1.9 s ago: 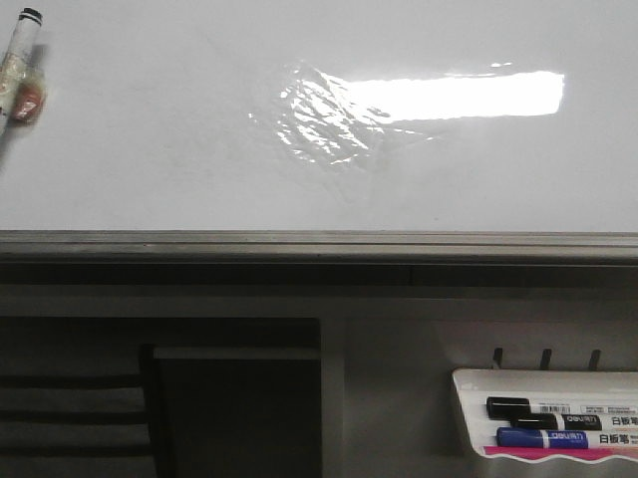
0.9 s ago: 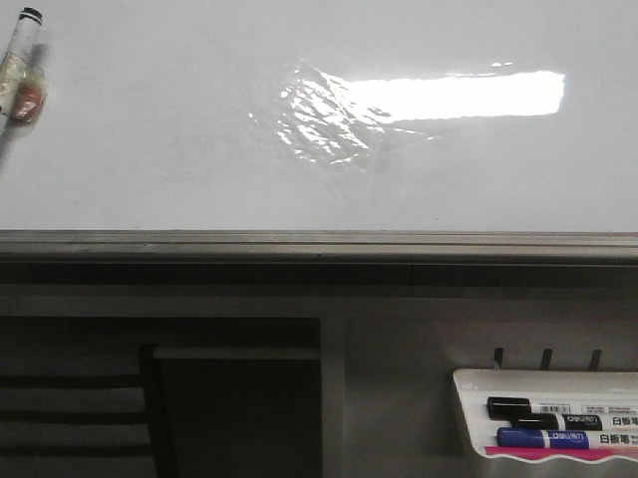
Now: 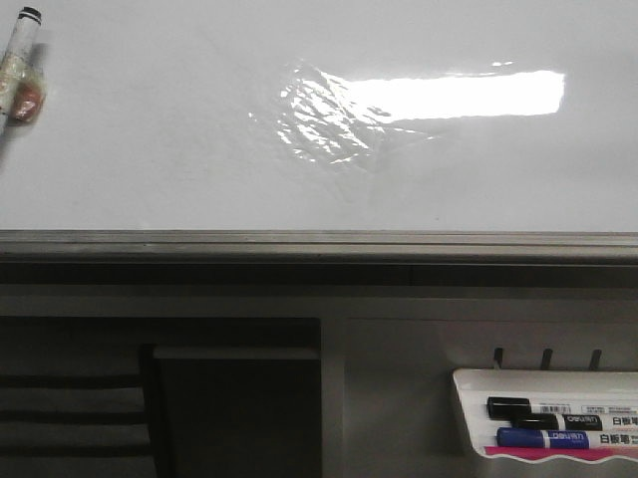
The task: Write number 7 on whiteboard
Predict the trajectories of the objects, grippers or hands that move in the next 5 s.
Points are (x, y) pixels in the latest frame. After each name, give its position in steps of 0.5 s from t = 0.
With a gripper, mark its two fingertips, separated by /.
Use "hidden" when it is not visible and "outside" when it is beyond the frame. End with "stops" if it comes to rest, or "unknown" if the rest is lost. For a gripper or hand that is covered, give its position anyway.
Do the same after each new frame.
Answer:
black whiteboard marker with taped red magnet: (18, 74) (18, 74) (18, 74) (18, 74) (18, 74) (18, 74) (18, 74) (20, 73) (30, 71) (110, 80) (244, 94)
left gripper: outside outside outside outside outside outside (35, 131)/(25, 69) (28, 140)/(33, 86) (20, 137)/(21, 91) (73, 148)/(68, 111) (189, 175)/(190, 133)

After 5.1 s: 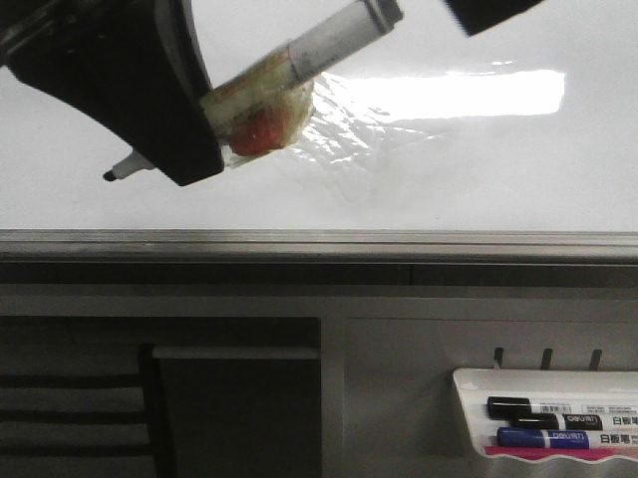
black whiteboard marker with taped red magnet: (259, 94) (261, 88) (264, 87) (264, 87) (264, 87) (268, 87) (370, 56) (533, 19) (476, 29) (415, 61) (434, 85)
left gripper: (202, 177)/(203, 135) (208, 172)/(208, 129) (211, 170)/(210, 127) (211, 170)/(210, 127) (212, 170)/(211, 127) (212, 172)/(215, 124) (205, 165)/(219, 104) outside outside outside outside
right gripper: (459, 18)/(488, 5) (291, 121)/(334, 70) (269, 117)/(314, 66) (256, 103)/(295, 65) (262, 97)/(291, 69) (271, 100)/(294, 78) (287, 82)/(307, 62) outside (509, 12)/(532, 16) (415, 53)/(446, 60) (435, 75)/(467, 82)

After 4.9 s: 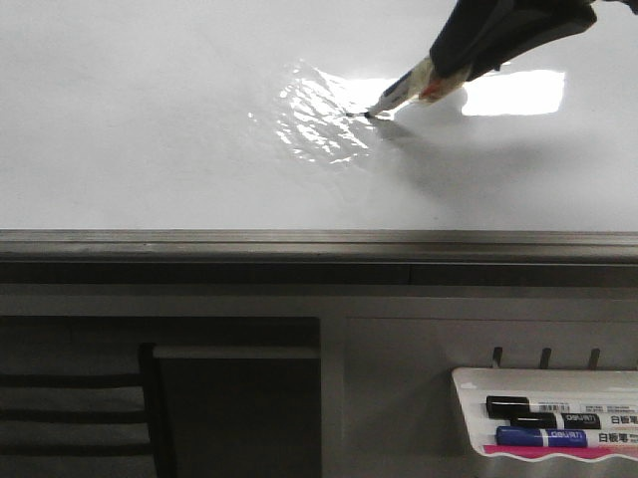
black whiteboard marker with taped red magnet: (434, 76) (436, 121) (438, 88) (435, 49) (438, 45) (443, 50) (445, 54) (449, 60) (312, 64) (102, 57) (12, 60)
left gripper: outside outside (6, 35)/(4, 22) (250, 117)/(238, 65) (341, 130)/(329, 76) (380, 120)/(369, 76) (395, 119)/(385, 80) (397, 126)/(387, 85) (259, 126)/(251, 87) (76, 100)/(84, 61) (1, 95)/(20, 56)
right gripper: (436, 66)/(467, 73) (435, 113)/(467, 119) (439, 80)/(472, 78) (468, 35)/(490, 25) (480, 31)/(498, 17) (486, 36)/(503, 21) (489, 41)/(506, 24) (493, 45)/(513, 24) outside outside outside

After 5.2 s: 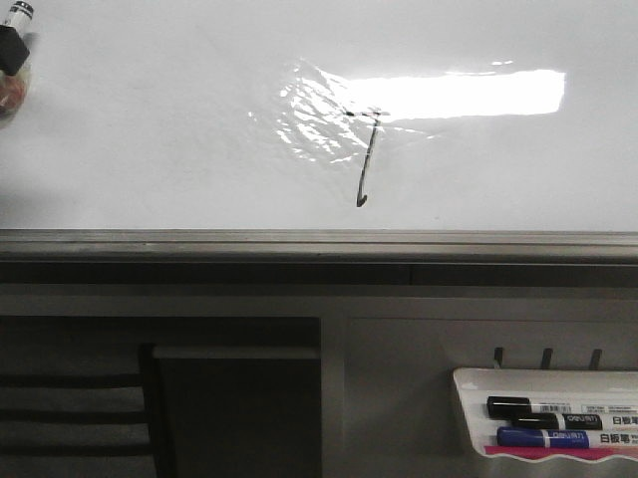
black whiteboard marker with taped red magnet: (11, 65) (8, 83) stops
left gripper: (0, 101)/(22, 63) (6, 129)/(27, 65) outside outside outside outside outside outside outside outside outside

